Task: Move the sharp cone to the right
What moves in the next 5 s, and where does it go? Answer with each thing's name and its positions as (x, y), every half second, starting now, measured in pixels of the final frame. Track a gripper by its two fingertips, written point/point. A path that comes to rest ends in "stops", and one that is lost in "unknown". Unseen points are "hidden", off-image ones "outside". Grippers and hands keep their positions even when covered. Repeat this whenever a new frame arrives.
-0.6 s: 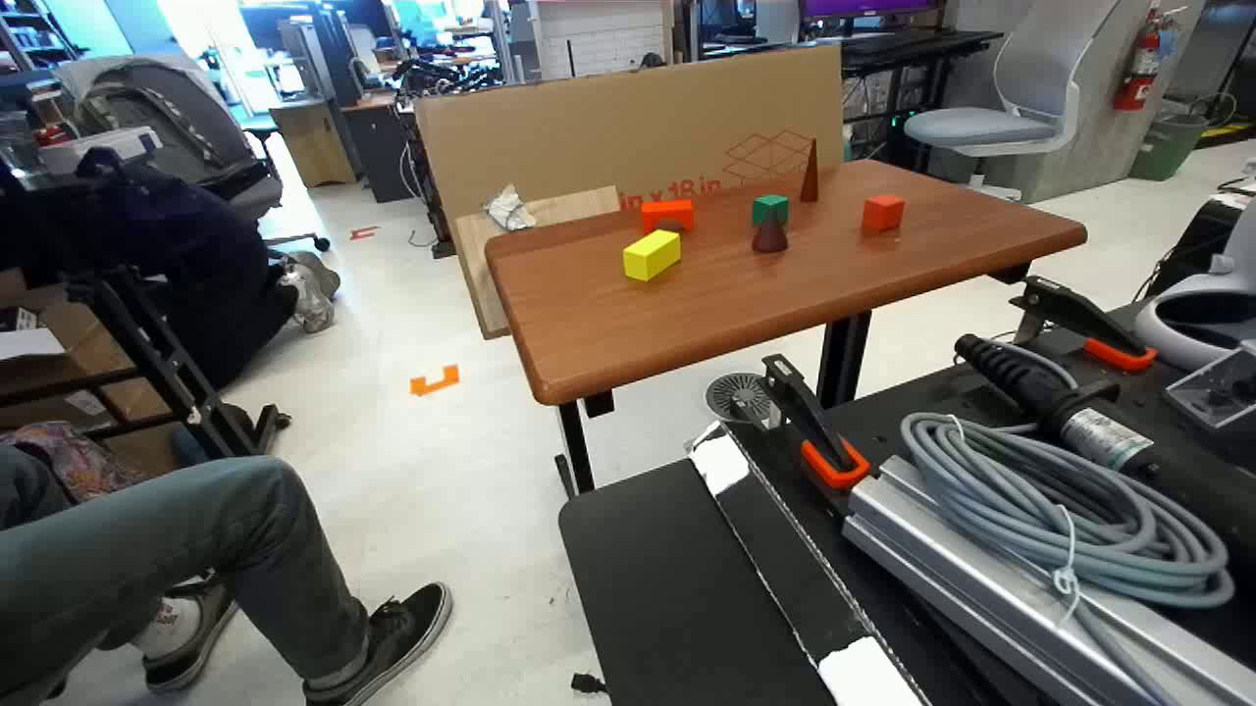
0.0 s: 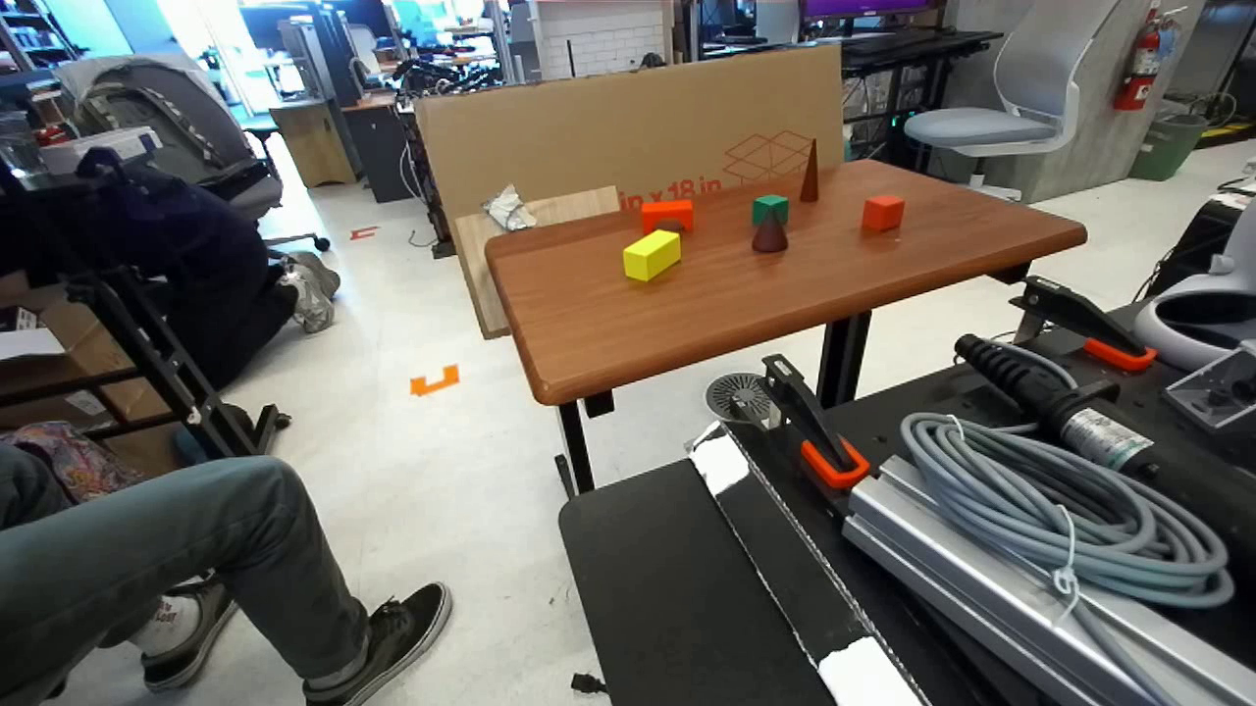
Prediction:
gripper: outside outside outside outside outside (869, 47)/(803, 55) (853, 95)/(791, 104) (844, 129)/(786, 140) (839, 151)/(787, 164) (820, 161)/(800, 166) (815, 161)/(808, 163)

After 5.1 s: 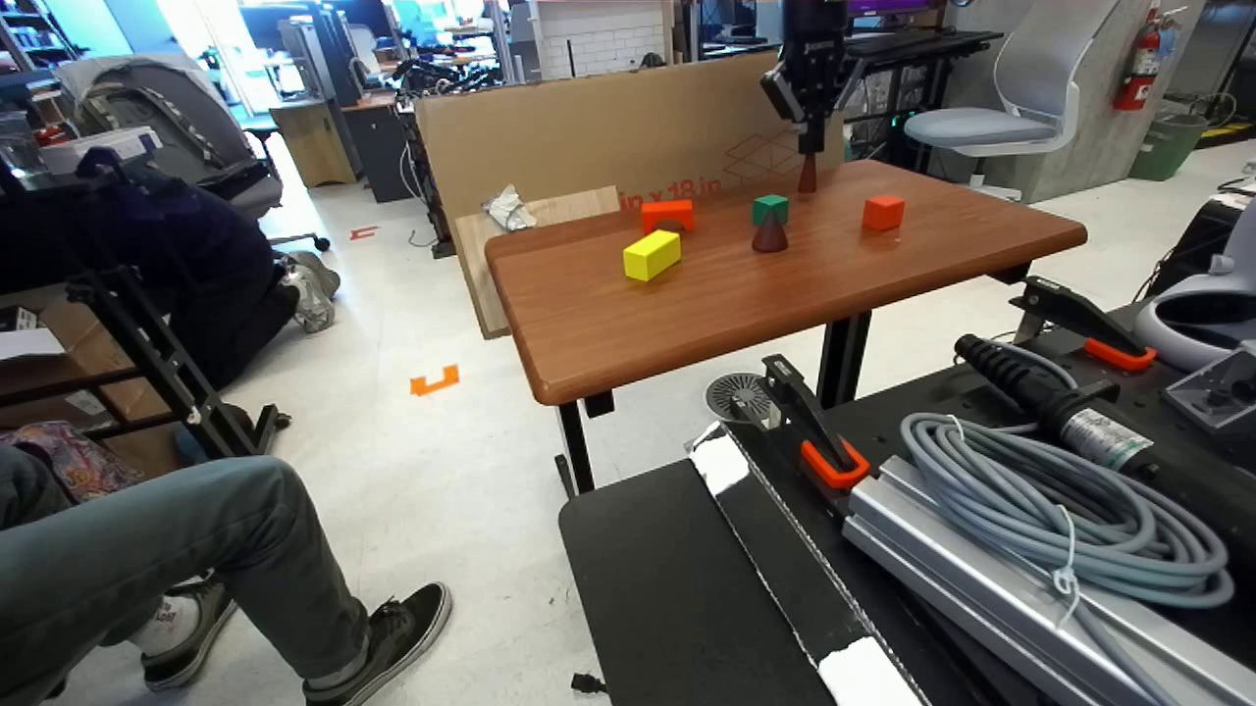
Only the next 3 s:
tall pointed brown cone: (809, 165) (852, 140) (884, 127) (885, 144) (881, 151) stops
gripper: (815, 153)/(808, 155) (859, 90)/(852, 91) (898, 119)/(891, 121) (893, 132)/(887, 133) (888, 142)/(881, 144) (893, 139)/(869, 144) outside/(848, 11)

